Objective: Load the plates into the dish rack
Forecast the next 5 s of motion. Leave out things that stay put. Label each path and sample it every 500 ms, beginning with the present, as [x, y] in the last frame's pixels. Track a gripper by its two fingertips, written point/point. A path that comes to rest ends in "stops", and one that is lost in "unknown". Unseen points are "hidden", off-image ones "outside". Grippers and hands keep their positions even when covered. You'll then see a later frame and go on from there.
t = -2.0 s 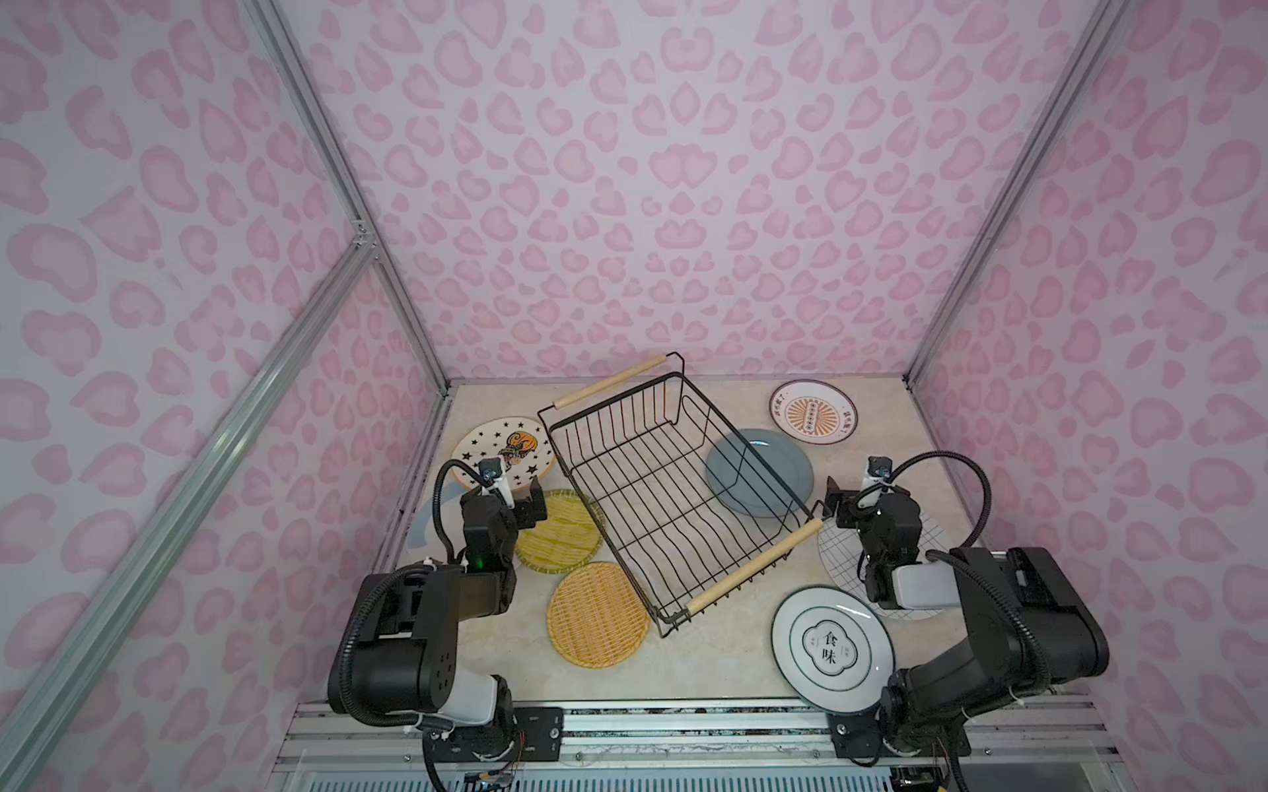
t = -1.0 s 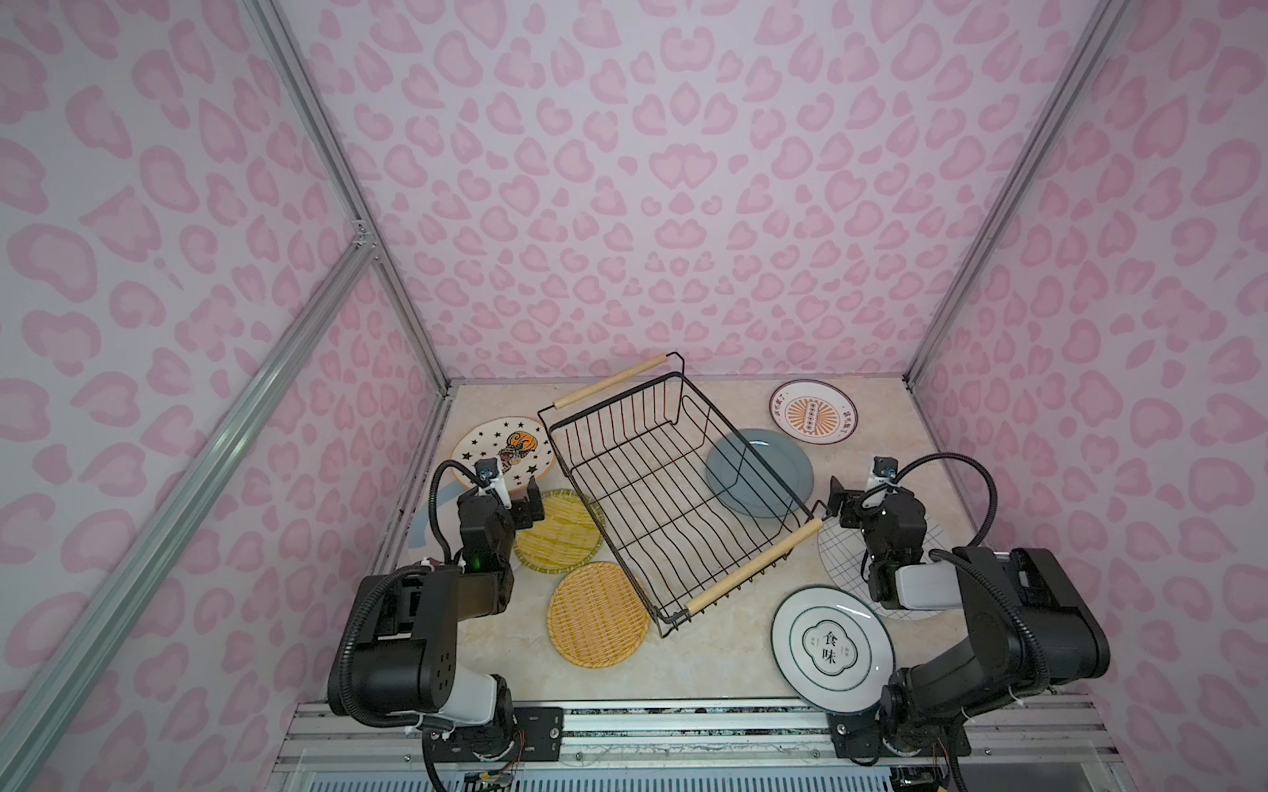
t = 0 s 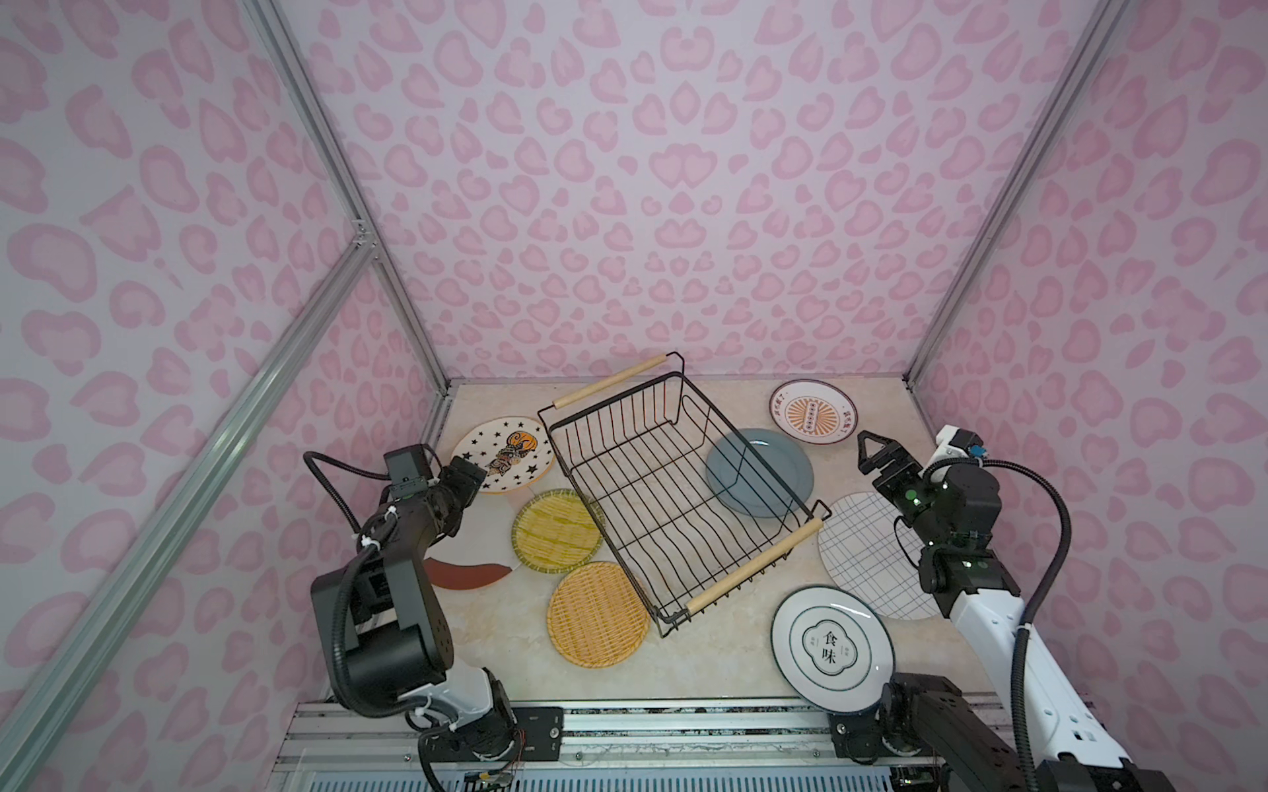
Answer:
white star-patterned plate: [503, 453] [503, 453] [503, 452] [503, 451] [495, 438] [468, 415] [446, 389] [472, 370] [534, 360] [616, 357] [650, 366]
robot's left gripper: [461, 510]/[481, 471] [474, 492]/[484, 463] [481, 484]/[486, 463] [485, 482]/[488, 470] [481, 466]/[481, 462] [453, 446]/[454, 442] [419, 410]/[421, 406] [449, 398]/[450, 394] [477, 371]/[478, 367] [573, 367]/[574, 364] [638, 391]/[639, 389]
robot's right gripper: [862, 434]/[890, 462] [841, 420]/[870, 441] [760, 434]/[794, 439] [746, 445]/[781, 449] [753, 445]/[791, 449] [751, 444]/[789, 448] [747, 445]/[786, 448] [740, 445]/[779, 449] [736, 434]/[774, 437] [748, 400]/[785, 402] [731, 367]/[759, 370]

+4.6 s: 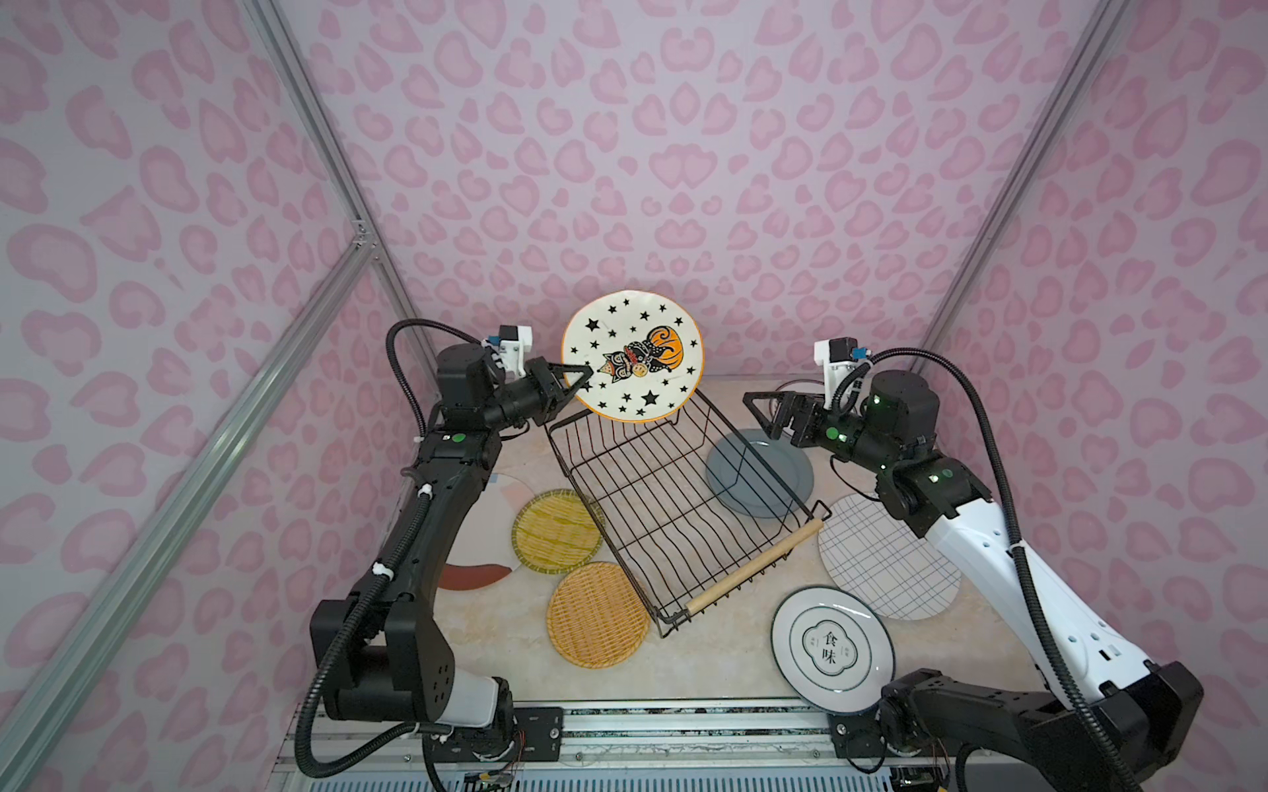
white star-patterned plate: [632, 356] [654, 368] [677, 380] [687, 390] [688, 400] [702, 410] [733, 427] [750, 451] [749, 463] [749, 467] [751, 477]
robot's left gripper: [591, 373]/[593, 370] [640, 394]/[641, 391] [642, 394]/[643, 392] [642, 396]/[643, 394] [642, 402]/[643, 400] [630, 399]/[637, 387] [591, 420]/[605, 412] [585, 470]/[610, 475] [567, 492]/[603, 497] stops
robot's right gripper: [747, 396]/[781, 397] [729, 364]/[754, 367] [730, 360]/[741, 364] [731, 371]/[737, 373] [732, 380]/[734, 381] [751, 386]/[754, 386] [774, 408]/[776, 408] [776, 420]/[779, 419] [766, 433]/[768, 432] [761, 438]/[764, 436] [757, 447]/[760, 445]

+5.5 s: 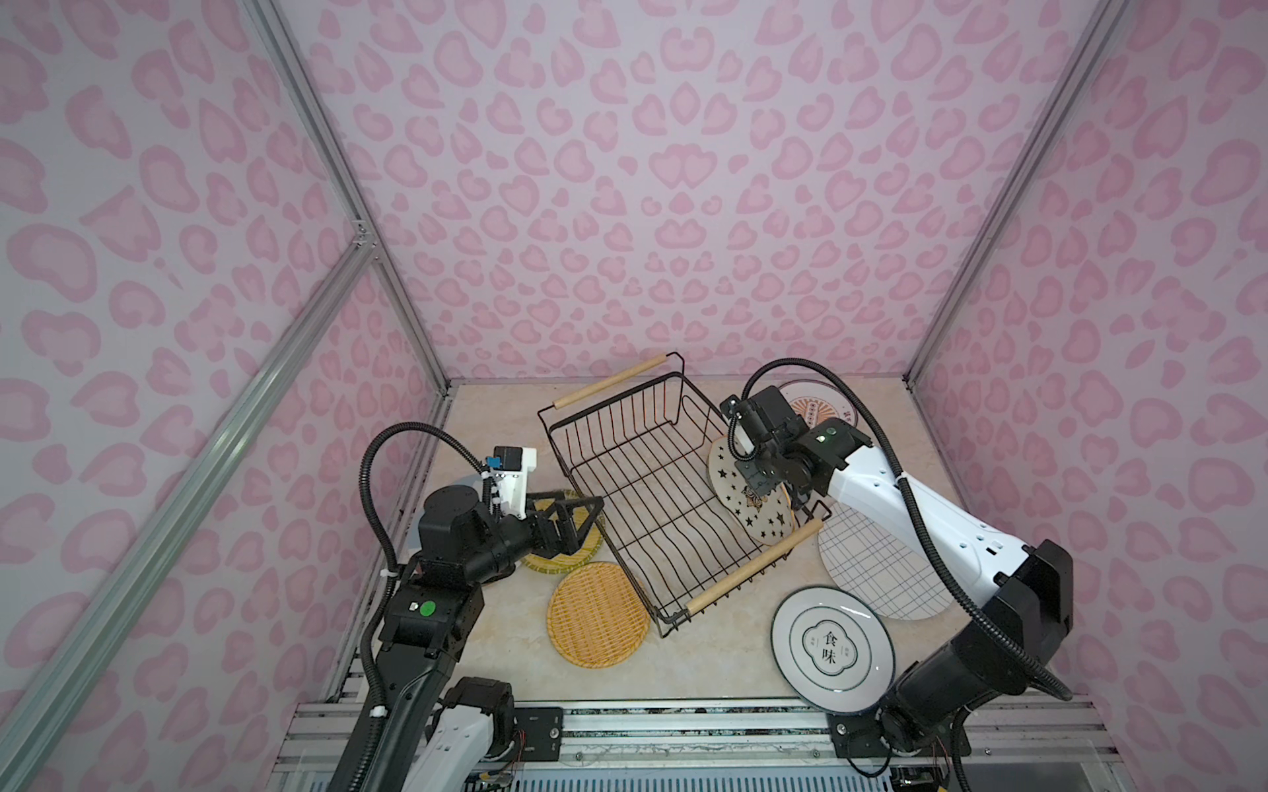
robot's left gripper: [564, 495]/[601, 501] [563, 495]/[600, 501] [561, 494]/[598, 500] [560, 495]/[598, 500] [560, 495]/[597, 499] [560, 495]/[597, 499] [559, 495]/[597, 498] [559, 495]/[597, 498] [533, 528]/[567, 506] [523, 582]/[538, 544] [524, 580]/[536, 545]
robot's right gripper: [759, 459]/[762, 457] [757, 463]/[760, 461] [755, 465]/[762, 460] [757, 464]/[762, 460] [764, 475]/[771, 471] [760, 473]/[775, 466] [744, 474]/[764, 464] [731, 474]/[763, 458] [741, 469]/[785, 450] [728, 482]/[773, 460] [683, 501]/[718, 485]

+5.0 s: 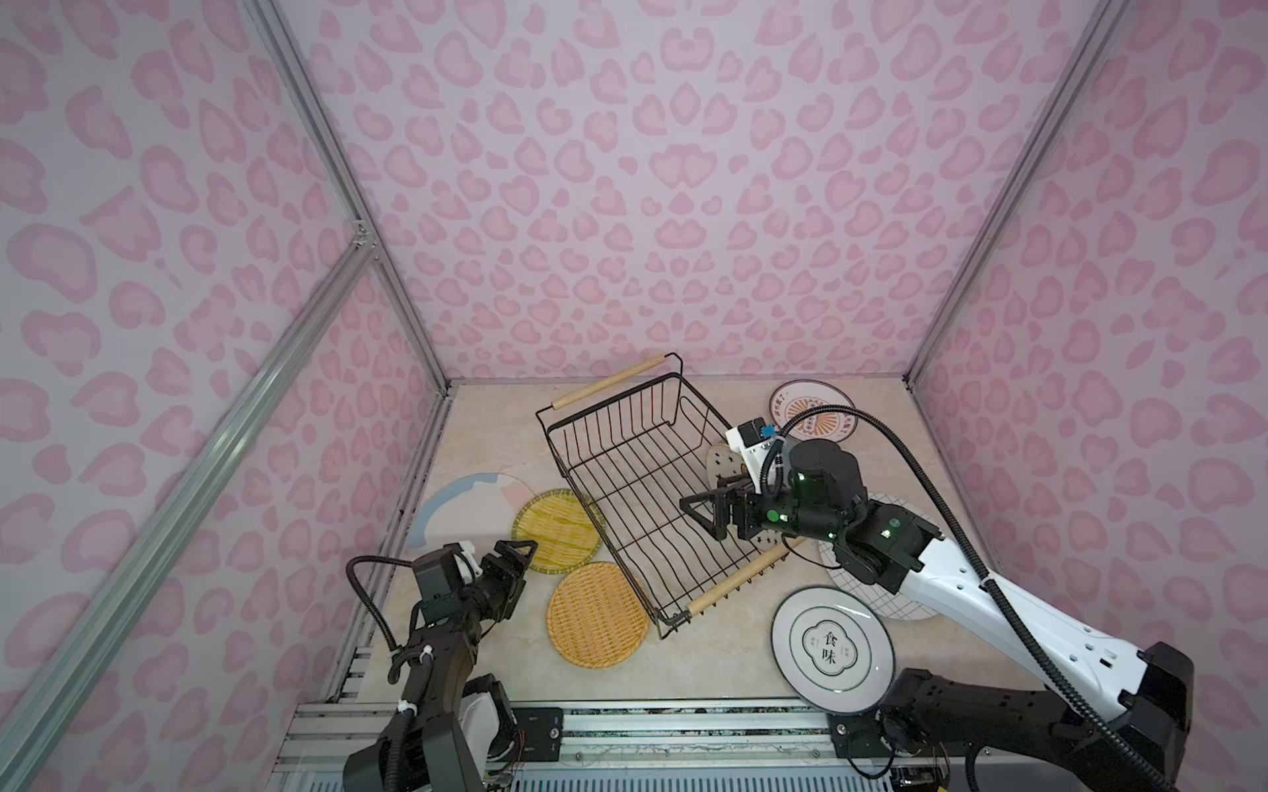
yellow green-rimmed woven plate: [557, 531] [557, 531] [558, 531] [552, 523] [532, 513] [488, 480] [466, 417] [571, 356] [680, 415] [689, 428] [690, 432]
robot's left gripper: [524, 580]/[536, 544] [534, 575]/[546, 544] [538, 564]/[545, 539] [538, 544]/[538, 542] [513, 539]/[514, 536] [475, 533]/[477, 529] [422, 440]/[425, 436] [545, 362]/[547, 360] [641, 423]/[642, 423] [647, 432]/[648, 432] [644, 433]/[648, 432]
robot's right gripper: [683, 501]/[718, 485] [683, 495]/[719, 482] [680, 493]/[715, 481] [682, 491]/[716, 480] [683, 490]/[718, 480] [684, 492]/[719, 481] [691, 496]/[726, 483] [708, 431]/[735, 425] [743, 407]/[760, 406] [729, 419]/[736, 418] [726, 420]/[727, 420]

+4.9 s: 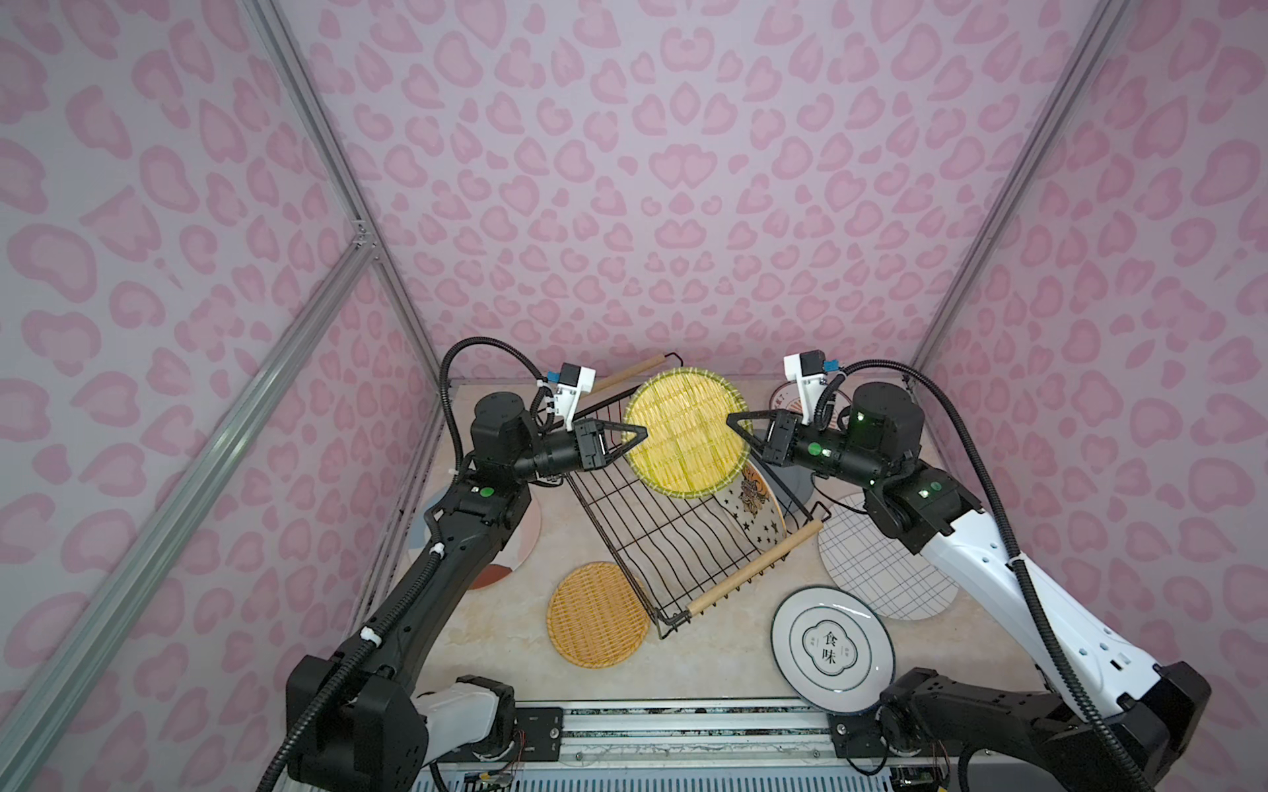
yellow green-rimmed woven plate: [685, 432] [707, 432] [709, 463] [713, 480] [723, 490] [730, 496] [732, 502] stops
robot's left gripper: [646, 434]/[647, 434] [621, 425]/[639, 435] [586, 481]/[622, 497] [591, 504]/[625, 528] stops
robot's right gripper: [728, 419]/[729, 419] [752, 418]/[754, 418] [735, 456]/[738, 455] [727, 456]/[730, 455] [729, 469]/[732, 468] [730, 478]/[733, 476] [733, 489]/[735, 487] [735, 490]/[739, 487] [733, 484]/[741, 478] [735, 480]/[746, 472] [726, 476]/[746, 462]

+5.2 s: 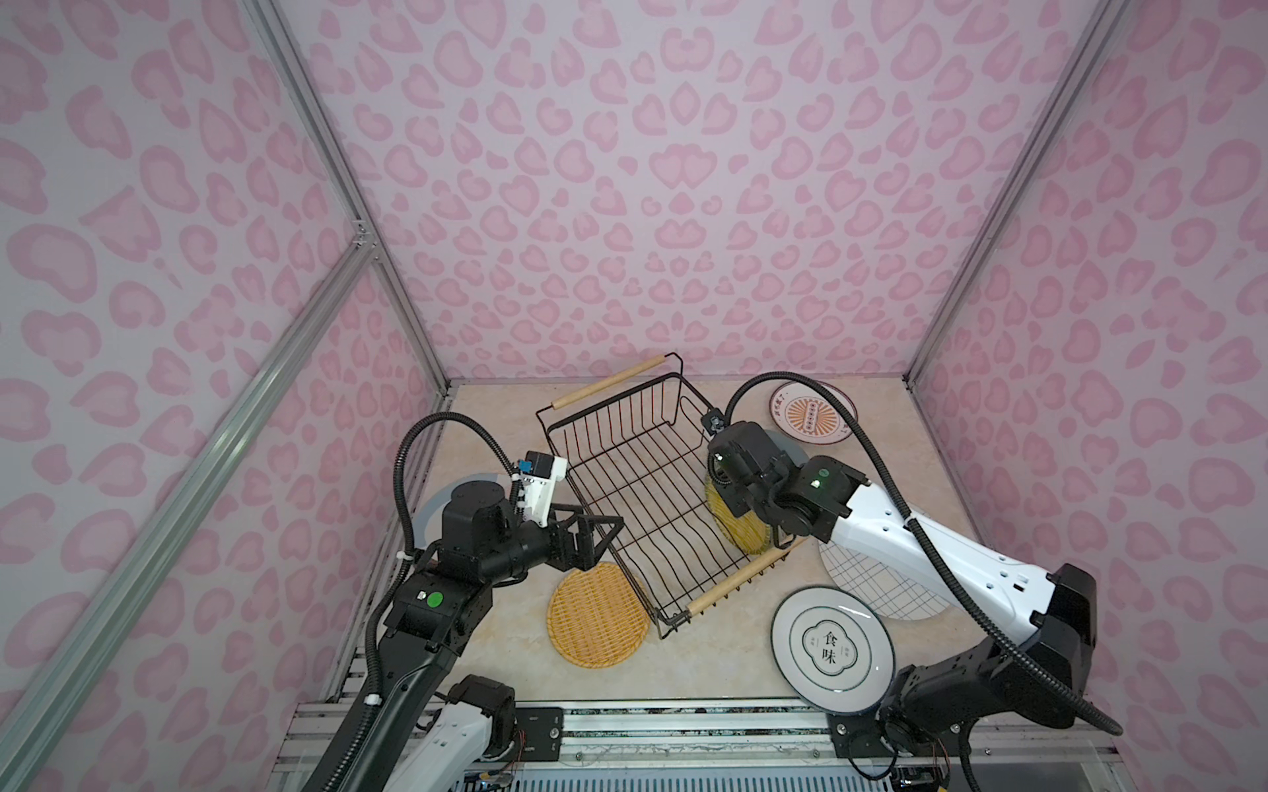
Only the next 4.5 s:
orange woven plate: [596, 614] [596, 614] [596, 614] [599, 613] [595, 604] [586, 591] [540, 549] [485, 501] [602, 433] [679, 441]
robot's left gripper: [584, 510]/[622, 522] [548, 584]/[584, 557] [532, 621]/[566, 586] [552, 621]/[576, 595] [564, 614]/[572, 607] [549, 592]/[552, 589] [512, 576]/[516, 573] [445, 518]/[450, 514] [556, 412]/[559, 411] [642, 435]/[644, 434]
robot's right gripper: [725, 474]/[750, 458] [720, 480]/[756, 457] [711, 489]/[754, 461] [705, 491]/[749, 464] [701, 496]/[749, 466] [702, 496]/[750, 467] [698, 494]/[746, 465] [707, 488]/[756, 461] [737, 464]/[785, 448] [736, 451]/[769, 445]

